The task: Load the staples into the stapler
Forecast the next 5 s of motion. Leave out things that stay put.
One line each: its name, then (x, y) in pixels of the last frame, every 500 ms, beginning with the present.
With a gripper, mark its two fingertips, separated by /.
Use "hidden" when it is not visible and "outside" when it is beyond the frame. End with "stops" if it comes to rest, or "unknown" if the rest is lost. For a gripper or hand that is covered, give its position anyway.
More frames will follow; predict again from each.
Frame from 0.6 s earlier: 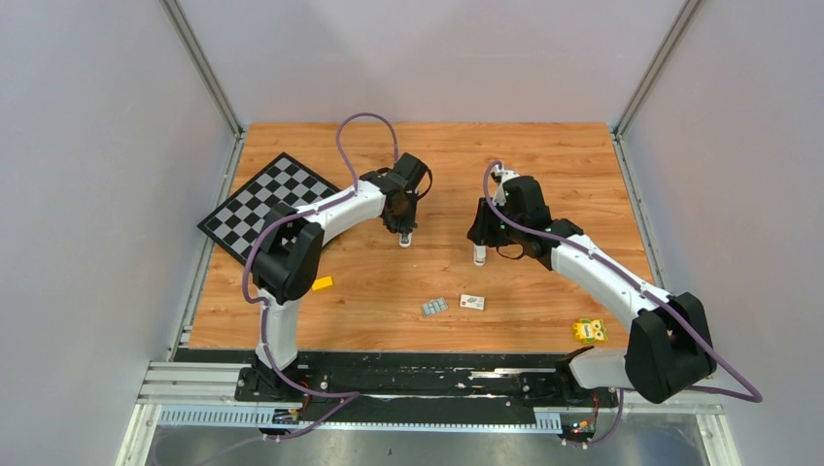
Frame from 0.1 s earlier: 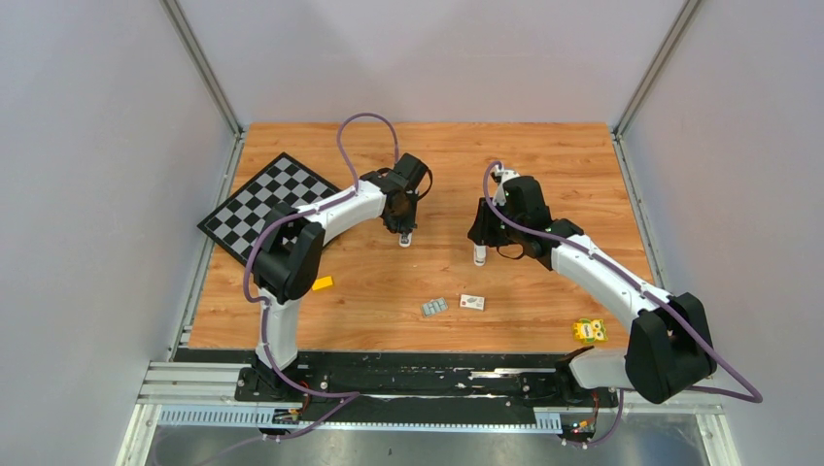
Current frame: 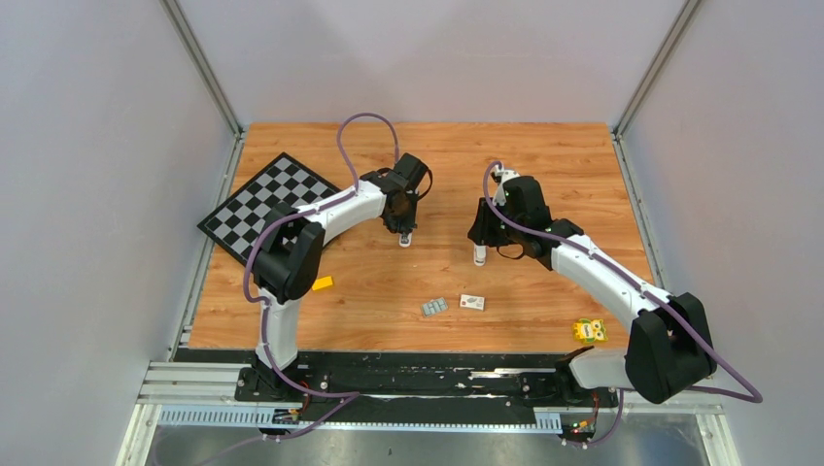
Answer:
robot's left gripper: (403, 231)/(407, 231) (402, 231)/(407, 231) (402, 231)/(408, 232) (401, 229)/(411, 230) (400, 237)/(406, 238) (398, 236)/(404, 237) (398, 236)/(404, 237) (398, 235)/(404, 236) (391, 232)/(406, 234) (381, 224)/(393, 223) (395, 231)/(402, 231)
robot's right gripper: (469, 234)/(479, 234) (469, 234)/(479, 234) (469, 234)/(479, 234) (455, 215)/(464, 215) (422, 183)/(434, 184) (409, 176)/(420, 177) (408, 186)/(414, 186) (410, 209)/(418, 208) (413, 200)/(424, 201) (411, 205)/(421, 209) (402, 224)/(412, 227)

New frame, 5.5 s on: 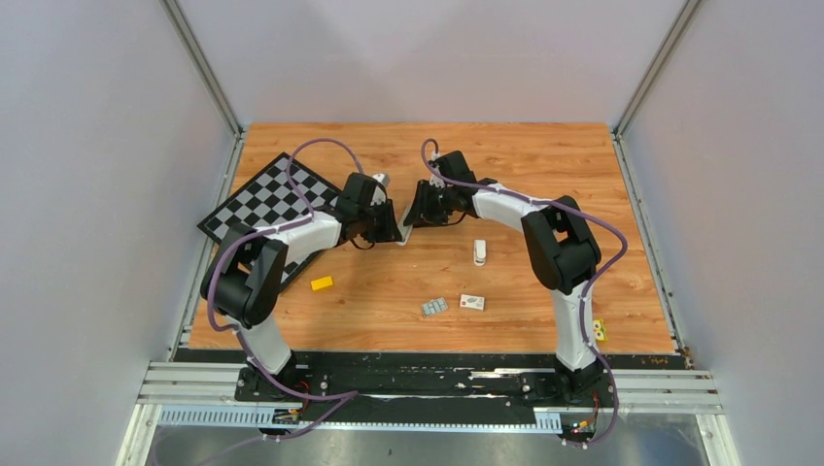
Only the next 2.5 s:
robot's left gripper: (395, 238)/(400, 237) (388, 246)/(394, 245) (395, 229)/(403, 228) (396, 232)/(402, 231) (387, 216)/(399, 215) (362, 191)/(395, 197)
robot's right gripper: (405, 224)/(413, 226) (405, 223)/(413, 225) (406, 224)/(413, 225) (406, 225)/(413, 227) (414, 221)/(434, 223) (458, 219)/(494, 216)

